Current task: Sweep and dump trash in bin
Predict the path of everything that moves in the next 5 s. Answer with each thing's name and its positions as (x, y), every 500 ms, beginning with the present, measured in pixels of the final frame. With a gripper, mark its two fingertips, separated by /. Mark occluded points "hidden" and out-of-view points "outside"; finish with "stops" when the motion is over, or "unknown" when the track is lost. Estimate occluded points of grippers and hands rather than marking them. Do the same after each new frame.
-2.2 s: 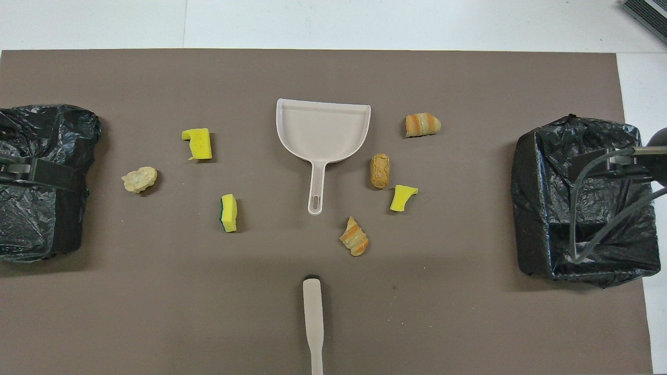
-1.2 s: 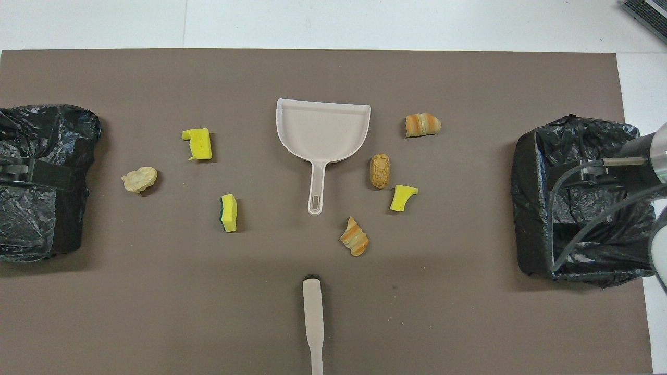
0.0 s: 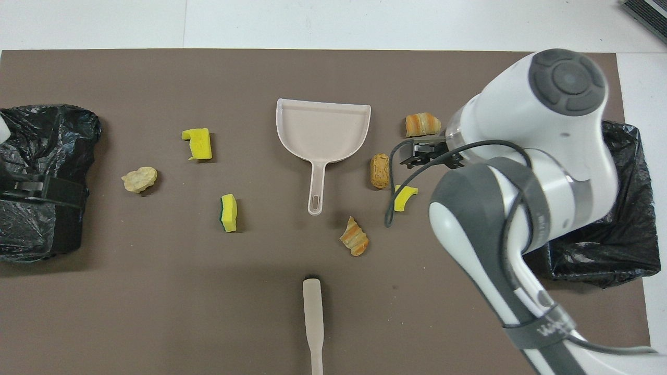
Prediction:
beige dustpan: (322, 142) (322, 142) (322, 142) (322, 142) (322, 143) (320, 139) (325, 130) (351, 119) (367, 123) (366, 142) (373, 164)
robot's left gripper: (76, 200)/(12, 196) (141, 224)/(83, 217) (192, 264)/(137, 258) (234, 298)/(182, 291) (269, 323)/(220, 321) (306, 351)/(261, 352) (323, 365)/(281, 369) (332, 369)/(293, 372) (318, 369)/(306, 369) (314, 369)/(303, 369) (303, 346)/(291, 349)
robot's right gripper: (453, 164)/(406, 162) (385, 174)/(342, 172) (354, 185)/(315, 184) (340, 188)/(305, 187) (339, 189)/(312, 189) (336, 187)/(323, 188) (358, 170)/(344, 173) (408, 156)/(396, 164) (415, 163)/(404, 173) (433, 176)/(426, 189) (415, 188)/(410, 202)

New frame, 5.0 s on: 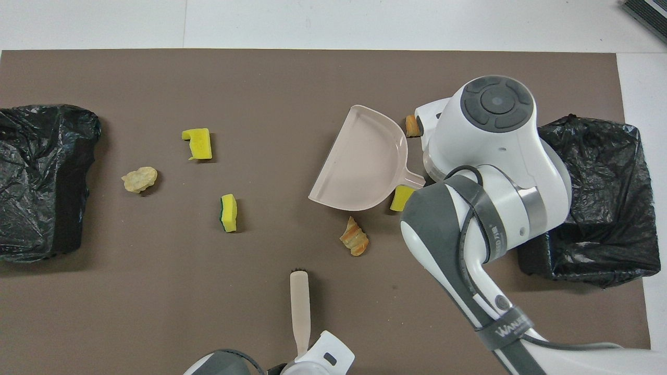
beige dustpan: (373, 166) (342, 196) (341, 196) (340, 197) (340, 199) (331, 209) (327, 218) stops
beige hand brush: (301, 329) (256, 292) (240, 288) (210, 268) (168, 237) (116, 207) (91, 190) (116, 189) (156, 190) (191, 197) (213, 206)
L-shaped yellow sponge piece: (198, 144) (198, 144) (198, 144) (198, 144) (198, 144) (198, 144) (198, 144) (198, 144) (207, 149) (231, 164) (251, 176)
yellow sponge piece with green backing: (228, 213) (228, 213) (228, 213) (219, 210) (214, 209) (214, 209) (214, 209) (214, 209) (219, 212) (232, 220) (246, 236)
pale bread chunk: (140, 179) (140, 179) (140, 179) (140, 179) (140, 179) (140, 179) (140, 179) (152, 182) (182, 191) (212, 206) (230, 219)
striped croissant piece: (354, 237) (354, 237) (354, 237) (354, 237) (357, 239) (360, 237) (362, 235) hidden (368, 241) stops
robot's left gripper: (302, 345)/(290, 348) (270, 320)/(259, 324) (245, 297)/(233, 302) (201, 270)/(190, 275) (155, 239)/(143, 242) (99, 222)/(86, 224) (88, 210)/(75, 210) (111, 209)/(99, 209) (154, 210)/(142, 208) (180, 217)/(169, 212) (211, 231)/(201, 225)
robot's right gripper: (413, 188)/(408, 202) (399, 193)/(398, 207) (396, 192)/(395, 206) (398, 190)/(398, 204) (403, 195)/(403, 208) (408, 194)/(408, 209) (377, 209)/(377, 223) (384, 210)/(384, 224) (390, 213)/(390, 227) stops

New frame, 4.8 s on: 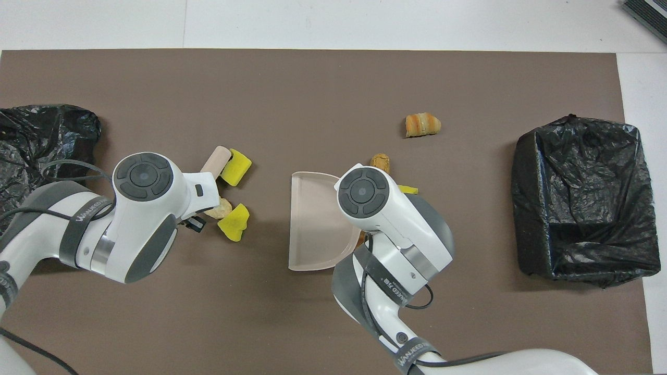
beige dustpan: (331, 221) (329, 221) (329, 221) (329, 221) (329, 221) (332, 227) (334, 234) (334, 239) (327, 238) (322, 232) (324, 221)
beige hand brush: (195, 198) (243, 221) (268, 238) (283, 241) (263, 244) (247, 299) (258, 312) (284, 302) (303, 301) (311, 299) (297, 298)
L-shaped yellow sponge piece: (236, 167) (276, 190) (306, 202) (313, 202) (311, 203) (311, 210) (313, 220) (314, 226) (314, 218) (318, 210) (323, 202)
yellow sponge piece with green backing: (235, 222) (266, 259) (272, 281) (269, 283) (269, 283) (271, 281) (281, 276) (297, 270) (319, 264) (328, 256) (323, 247)
pale bread chunk: (216, 207) (254, 238) hidden hidden (273, 249) (273, 249) (276, 248) (281, 247) (292, 232) (305, 227) (308, 222)
robot's left gripper: (191, 222)/(182, 216) (231, 241)/(221, 237) (268, 259)/(257, 257) (289, 260)/(278, 261) (265, 274)/(253, 277) (263, 314)/(252, 321) (272, 326)/(262, 335) (299, 310)/(291, 319) (320, 316)/(310, 321) (325, 314)/(314, 318) (308, 316)/(296, 318)

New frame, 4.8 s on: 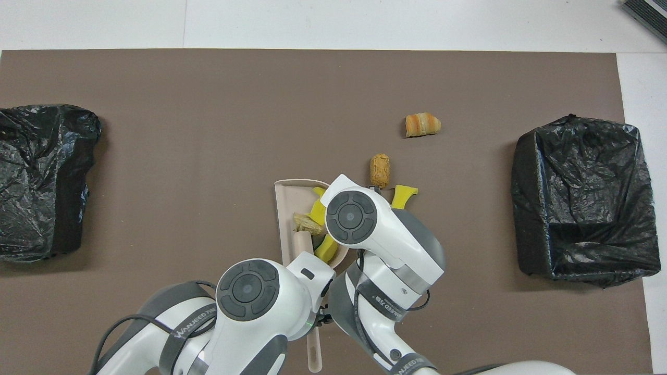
beige dustpan: (321, 226) (328, 213) (356, 202) (376, 194) (416, 185) (576, 186) (656, 213) (664, 209) (664, 212) (662, 200) (662, 199)
beige hand brush: (308, 300) (278, 294) (270, 305) (271, 316) (281, 326) (287, 336) stops
L-shaped yellow sponge piece: (319, 206) (329, 194) (357, 181) (377, 171) (417, 163) (572, 164) (658, 192) (659, 188) (646, 192) (643, 181) (643, 181)
yellow sponge piece with green backing: (325, 249) (319, 244) (343, 235) (362, 228) (402, 220) (564, 224) (649, 249) (646, 244) (648, 247) (650, 235) (651, 235)
pale bread chunk: (307, 224) (310, 218) (335, 206) (353, 198) (392, 190) (550, 192) (636, 218) (635, 216) (595, 231) (582, 246) (582, 247)
robot's left gripper: (319, 318)/(307, 321) (287, 315)/(274, 316) (272, 324)/(259, 326) (284, 353)/(272, 354) (294, 369)/(282, 370) (295, 371)/(284, 372) (297, 373)/(283, 374) (308, 372)/outside (308, 333)/(262, 340) (265, 286)/(214, 285) (216, 249)/(165, 244)
robot's right gripper: (379, 212)/(380, 226) (388, 203)/(388, 217) (405, 197)/(404, 212) (454, 181)/(454, 196) (541, 169)/(541, 185) (650, 177)/(652, 193) outside outside outside outside outside

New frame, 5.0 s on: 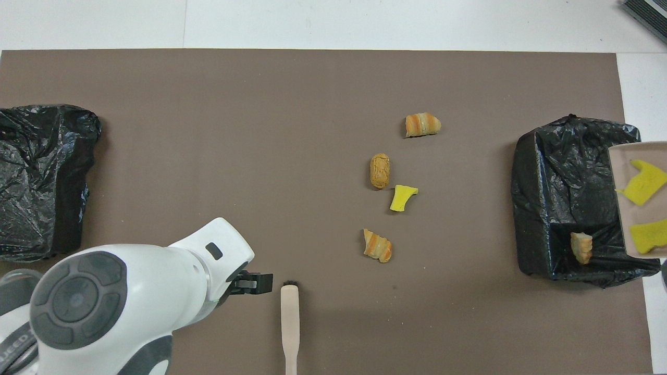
beige dustpan: (662, 199) (666, 195) (662, 196) (646, 198) (592, 198) (507, 175) (436, 173) (377, 156) (322, 141) (299, 147) (295, 152)
L-shaped yellow sponge piece: (643, 181) (631, 184) (604, 184) hidden hidden (603, 184) stops
yellow sponge piece with green backing: (651, 235) (650, 230) (583, 234) (585, 234) hidden hidden hidden hidden (585, 234) stops
robot's left gripper: (211, 247)/(161, 241) (127, 223)/(69, 220) (82, 203)/(17, 202) (60, 184)/outside (55, 184)/outside (52, 184)/outside (52, 182)/outside stops
robot's right gripper: outside outside outside outside outside (577, 224)/(565, 237) (472, 234)/(457, 240) (392, 219)/(377, 220) (324, 196)/(310, 195) (302, 201)/(288, 200) (308, 197)/(269, 196)

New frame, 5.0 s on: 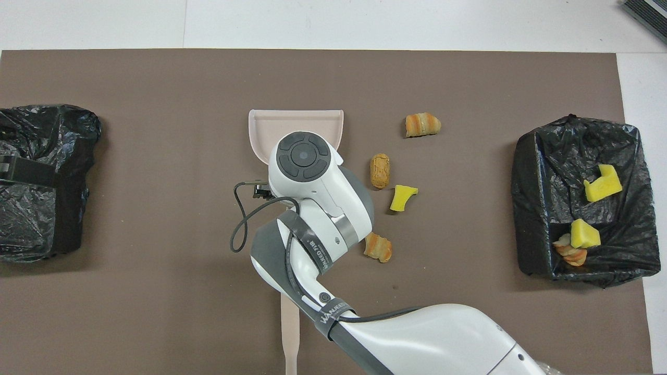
beige hand brush: (291, 336) hidden (291, 336) (291, 336) (291, 336) (291, 336) (291, 336) (311, 337) (353, 314) (414, 268) (456, 211)
robot's left gripper: (48, 179)/outside (48, 179)/outside (48, 179)/outside (34, 179)/outside (38, 181)/outside (96, 177)/(36, 174) (181, 174)/(127, 173) (243, 168)/(197, 166) (290, 173)/(250, 175) (315, 187)/(275, 190) (316, 190)/(279, 194)
robot's right gripper: (308, 197)/(270, 195) (310, 236)/(269, 236) (313, 302)/(271, 300) (318, 339)/(276, 336) (311, 354)/(270, 354) outside outside outside (360, 364)/(347, 362) (419, 301)/(406, 301) (478, 238)/(467, 240)

